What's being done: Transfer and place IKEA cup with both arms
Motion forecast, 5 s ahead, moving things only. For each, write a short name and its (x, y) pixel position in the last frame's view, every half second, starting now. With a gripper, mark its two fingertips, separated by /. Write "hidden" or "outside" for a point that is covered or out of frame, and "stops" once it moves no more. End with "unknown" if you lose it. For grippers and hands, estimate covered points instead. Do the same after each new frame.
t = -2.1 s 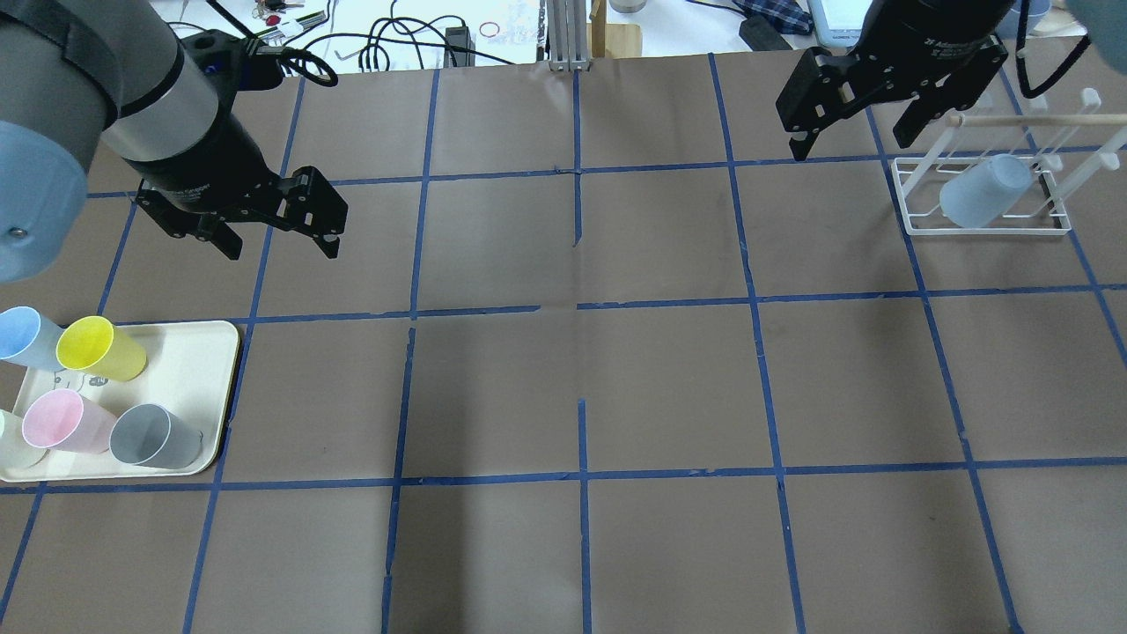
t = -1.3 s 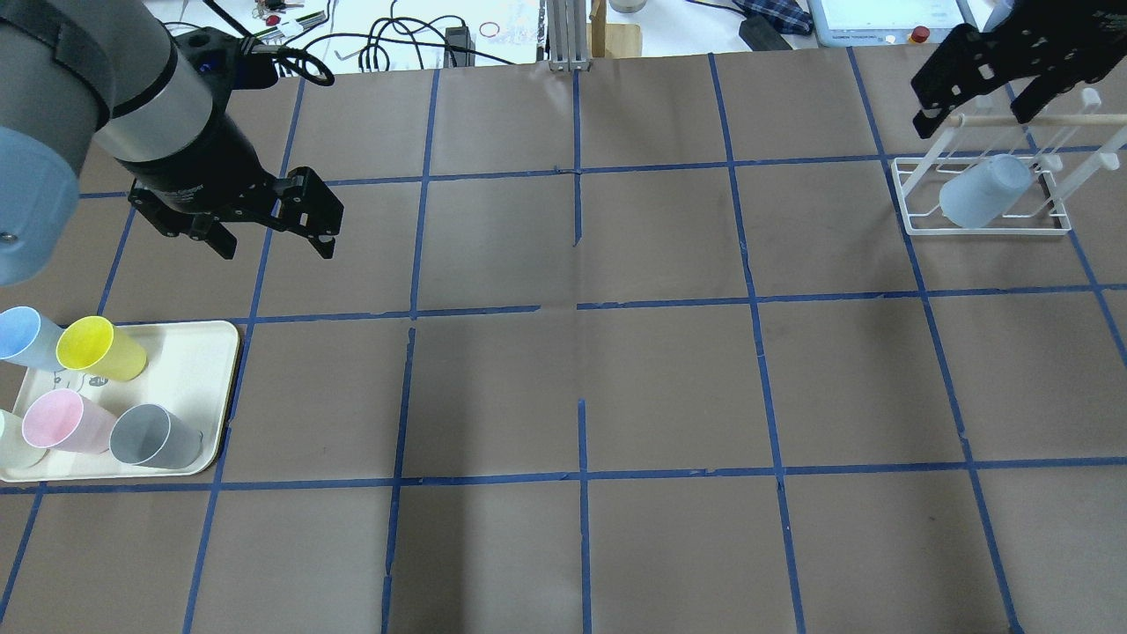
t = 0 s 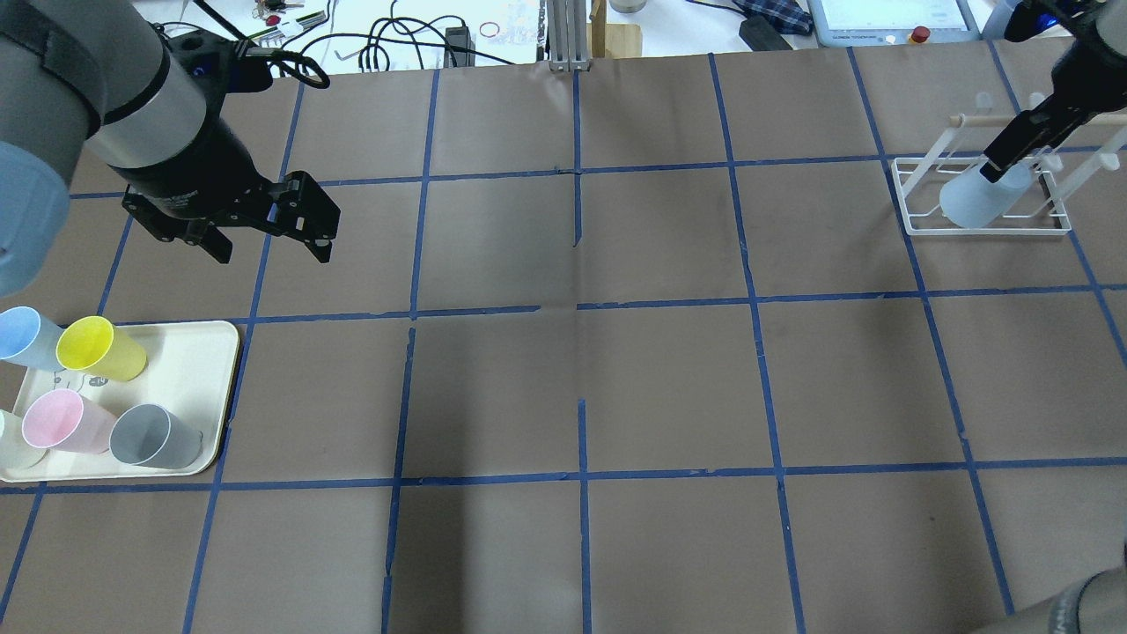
light blue cup: (984, 190) (984, 190) (984, 190) (986, 189) (987, 187) (989, 186) (1009, 174) (1000, 185) (946, 204) (888, 193) (832, 181)
robot's left gripper: (233, 254)/(324, 253) (232, 248)/(322, 246) (226, 241)/(318, 239) (225, 239)/(317, 237) (224, 237)/(316, 235) (218, 234)/(311, 231) (219, 241)/(312, 239) (238, 236)/(328, 232) (331, 220)/(408, 197) (376, 203)/(420, 144) (449, 190)/(455, 109)
robot's right gripper: (995, 172)/(1053, 139) (996, 179)/(1051, 148) (985, 190)/(1037, 161) (975, 196)/(1024, 169) (976, 196)/(1021, 170) (985, 189)/(1020, 169) (1010, 168)/(1049, 146) (1015, 175)/(1054, 154) (941, 210)/(972, 209) (878, 210)/(897, 238) (839, 145)/(848, 203)

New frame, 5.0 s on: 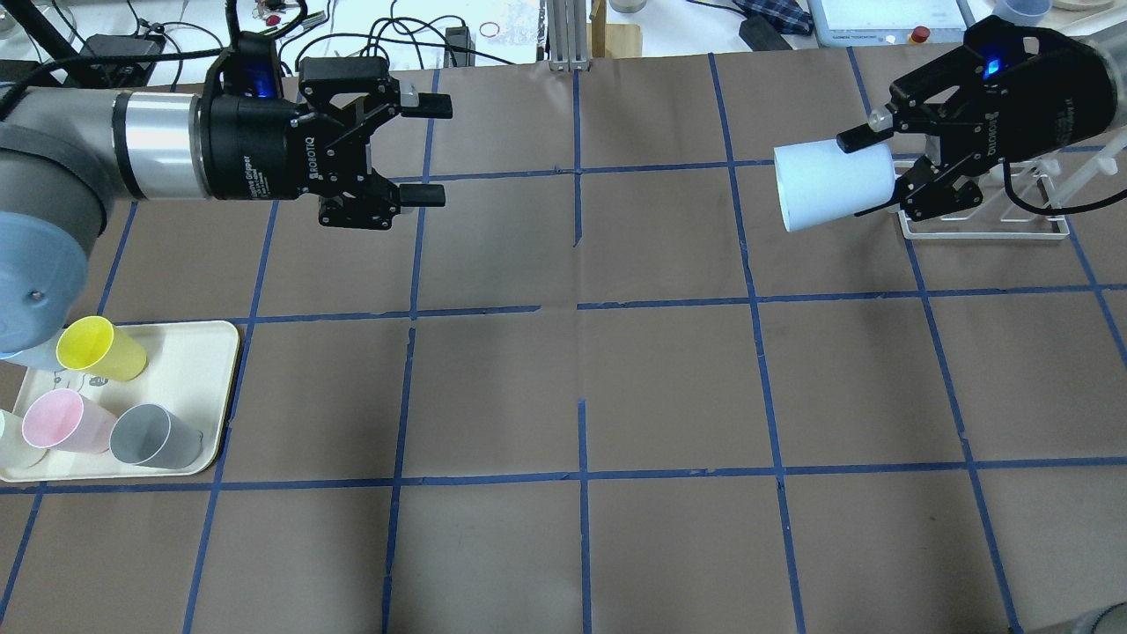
light blue cup: (835, 183) (796, 160) (728, 167) (658, 169) (595, 167) (581, 167) (581, 167) (581, 168) (564, 168) (515, 164) (440, 184)
robot's left gripper: (445, 193)/(454, 113) (498, 167)/(491, 86) (551, 169)/(544, 93) (567, 166)/(560, 90) (572, 177)/(562, 102) (577, 174)/(566, 105) (587, 146)/(586, 134) (587, 140)/(586, 137) (580, 136)/(580, 133) (529, 129)/(529, 126) (460, 157)/(461, 154)
robot's right gripper: (841, 150)/(851, 206) (804, 118)/(810, 186) (734, 127)/(746, 196) (662, 128)/(676, 197) (601, 130)/(619, 199) (586, 128)/(604, 197) (586, 128)/(604, 197) (587, 124)/(607, 200) (599, 102)/(622, 200) (653, 94)/(672, 186) (708, 192)/(753, 243)

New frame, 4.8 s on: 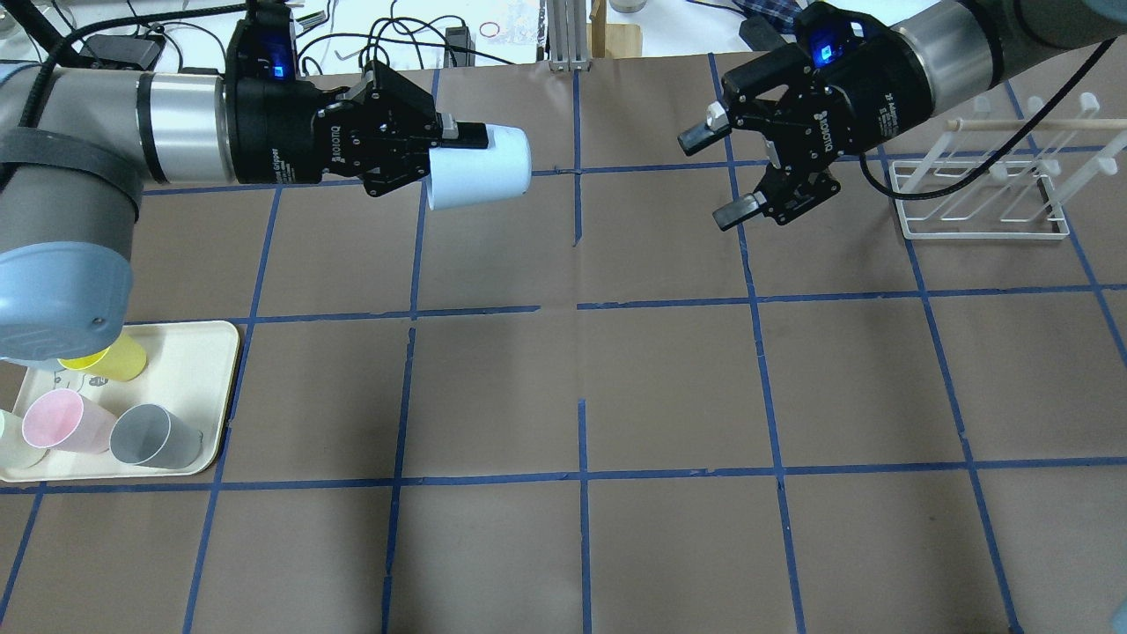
light blue cup: (479, 166) (367, 216) (223, 271) (203, 285) (183, 298) (166, 317) (164, 341) (174, 354) stops
robot's left gripper: (486, 142)/(487, 139) (400, 196)/(402, 195) (259, 266)/(262, 267) (187, 291)/(189, 291) (200, 302)/(202, 303) (194, 317)/(196, 317) (188, 341)/(190, 341) (192, 355)/(196, 356) (146, 335)/(197, 342) (100, 268)/(167, 270) (174, 237)/(252, 238)
robot's right gripper: (684, 155)/(718, 222) (747, 224)/(810, 253) (732, 230)/(811, 235) (731, 217)/(819, 215) (732, 167)/(821, 164) (731, 149)/(819, 147) stops

